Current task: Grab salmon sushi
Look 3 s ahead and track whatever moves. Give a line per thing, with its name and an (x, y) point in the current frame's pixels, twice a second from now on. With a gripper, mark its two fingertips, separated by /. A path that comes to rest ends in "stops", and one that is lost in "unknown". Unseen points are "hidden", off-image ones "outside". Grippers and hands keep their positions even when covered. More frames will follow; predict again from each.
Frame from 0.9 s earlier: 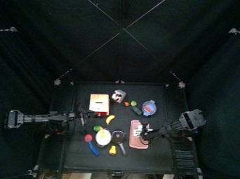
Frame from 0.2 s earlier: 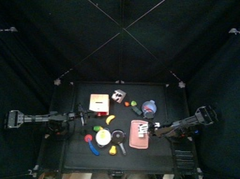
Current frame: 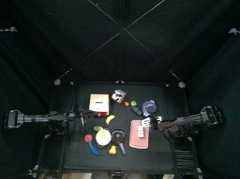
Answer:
white slotted spatula: (151, 121) (154, 108) (155, 108) (153, 109) (152, 109) stops
robot's right gripper: (142, 120)/(149, 118) (145, 108)/(152, 105) (146, 110)/(152, 107) (146, 111)/(152, 107) (145, 112)/(151, 107) stops

